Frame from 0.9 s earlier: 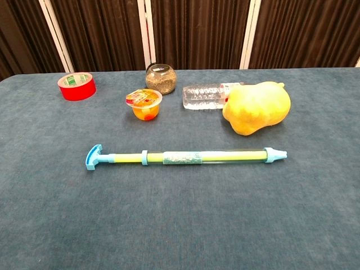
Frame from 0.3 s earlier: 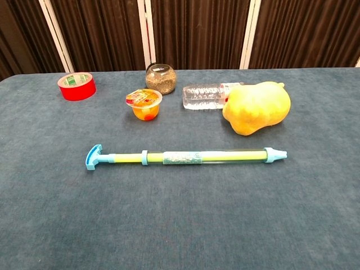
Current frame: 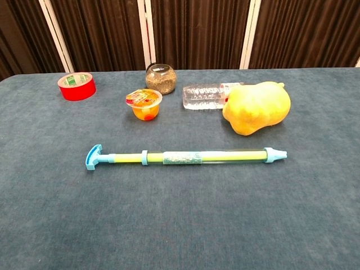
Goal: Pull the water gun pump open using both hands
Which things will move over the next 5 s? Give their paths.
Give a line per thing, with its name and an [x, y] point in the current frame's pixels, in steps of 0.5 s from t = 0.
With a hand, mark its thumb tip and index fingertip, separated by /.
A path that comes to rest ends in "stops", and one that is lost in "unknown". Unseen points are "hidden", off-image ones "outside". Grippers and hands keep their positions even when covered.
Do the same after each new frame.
green water gun plunger with blue handle: [177, 157] [177, 157] [177, 157] [177, 157] [177, 157] [177, 159] [176, 152] [182, 150] [192, 157] [208, 166] [208, 154]
clear water gun barrel with blue nozzle: [217, 156] [217, 156] [217, 156] [217, 156] [217, 156] [216, 157] [212, 144] [222, 143] [235, 148] [256, 163] [256, 153]
left robot hand: outside [14, 170]/[33, 124] [92, 164]/[97, 137] [119, 160]/[117, 140] [130, 167]/[125, 150] [130, 170]/[123, 156] [134, 166]/[125, 157] [146, 164]/[134, 155] [163, 172]/[149, 160] [178, 178]/[163, 165] [173, 162]/[159, 149]

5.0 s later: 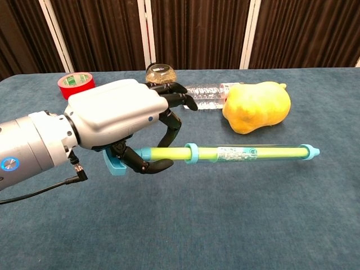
green water gun plunger with blue handle: [208, 154] [211, 154] [221, 150] [225, 147] [228, 150] [234, 146] [234, 143] [233, 137] [222, 126] [203, 119] [184, 117]
clear water gun barrel with blue nozzle: [256, 153] [259, 154] [274, 151] [278, 144] [281, 151] [289, 147] [291, 144] [308, 137] [335, 126] [354, 117] [358, 112]
left robot hand: [173, 162]/[159, 149] [175, 161]/[161, 148] [186, 159]/[171, 145] [191, 158]/[175, 143] [189, 159]/[174, 143] [195, 155]/[179, 140] [194, 151]/[179, 136] [191, 146]/[176, 131] [173, 135]/[159, 120] [141, 129]/[129, 115] [117, 129]/[106, 115]
right robot hand: outside [359, 181]/[350, 146] [328, 180]/[323, 152] [312, 165]/[317, 148] [316, 156]/[313, 129] [313, 159]/[314, 140] [314, 155]/[316, 138] [325, 148]/[327, 131] outside outside outside

